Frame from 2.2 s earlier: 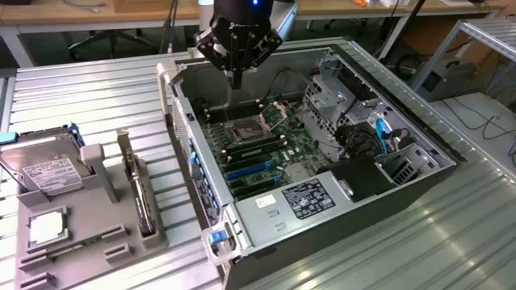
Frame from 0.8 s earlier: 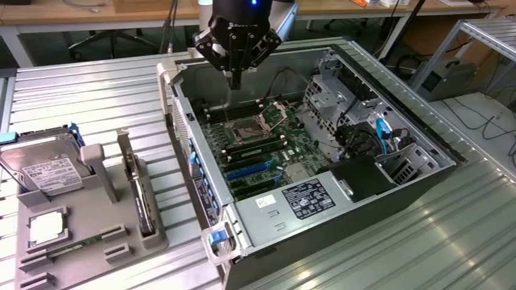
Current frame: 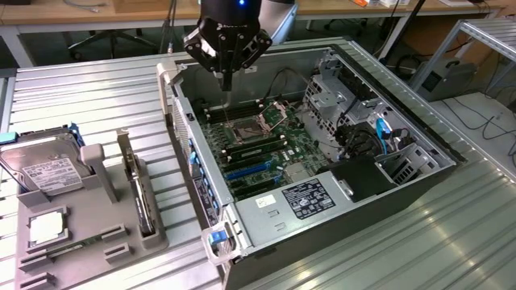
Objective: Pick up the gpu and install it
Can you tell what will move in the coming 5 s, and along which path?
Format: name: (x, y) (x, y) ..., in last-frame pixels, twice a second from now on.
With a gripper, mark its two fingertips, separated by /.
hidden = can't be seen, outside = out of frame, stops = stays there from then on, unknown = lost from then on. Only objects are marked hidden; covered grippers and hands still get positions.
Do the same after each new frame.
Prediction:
gripper: (225, 87)/(224, 87) (218, 88)/(217, 88) (214, 89)/(214, 89) (203, 91)/(203, 91) (190, 93)/(190, 93) (184, 94)/(183, 94) (179, 95)/(178, 95) (173, 97)/(172, 97) (170, 97)/(170, 97) (167, 98)/(167, 98) (161, 99)/(161, 99)

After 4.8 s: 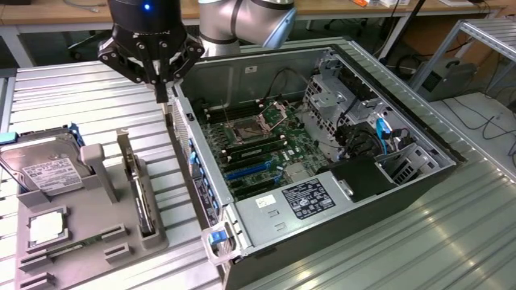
gripper: (163, 98)/(163, 98) (158, 99)/(158, 99) (153, 100)/(153, 101) (146, 102)/(145, 102) (140, 103)/(140, 103) (132, 105)/(132, 105) (125, 107)/(124, 107) (122, 107)/(121, 107) (120, 108)/(119, 108) (120, 108)/(119, 108) (121, 113)/(120, 113)

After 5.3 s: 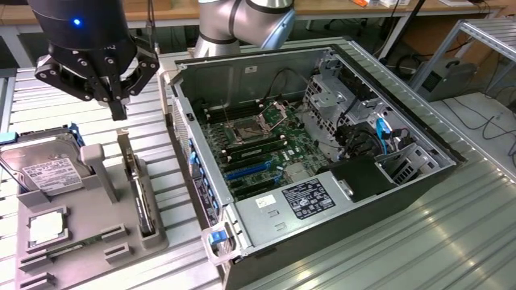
gripper: (121, 117)/(121, 117) (122, 123)/(122, 123) (123, 125)/(122, 125) (122, 126)/(121, 126) (120, 126)/(119, 126) (120, 126)/(119, 126) (121, 131)/(120, 131) (121, 134)/(120, 134) (119, 136)/(118, 136) (119, 141)/(119, 141) (119, 142)/(119, 142)

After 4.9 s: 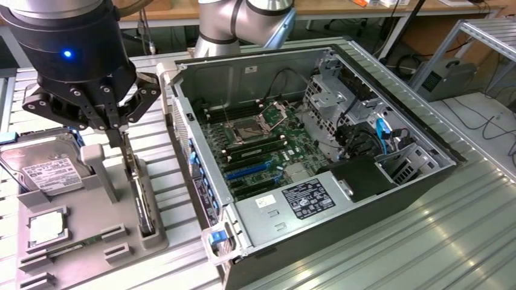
gripper: (119, 142)/(119, 142) (119, 142)/(119, 142) (119, 142)/(119, 142) (124, 141)/(114, 143) (133, 139)/(105, 144) (133, 142)/(106, 147) (135, 147)/(108, 152) (136, 151)/(110, 156) (138, 156)/(113, 161) (139, 161)/(115, 166) (141, 166)/(117, 170)

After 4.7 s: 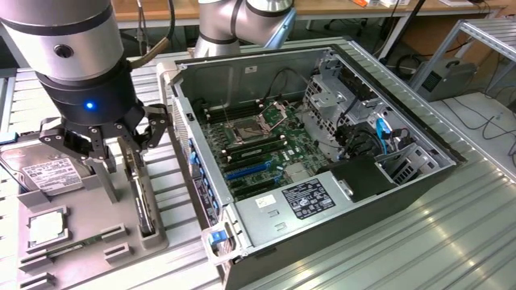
gripper: (140, 163)/(115, 168) (142, 168)/(118, 173) (143, 172)/(120, 177) (144, 176)/(121, 181) (145, 178)/(122, 183) (145, 178)/(123, 184) (145, 181)/(123, 186) (147, 186)/(126, 191) (148, 190)/(127, 195) stops

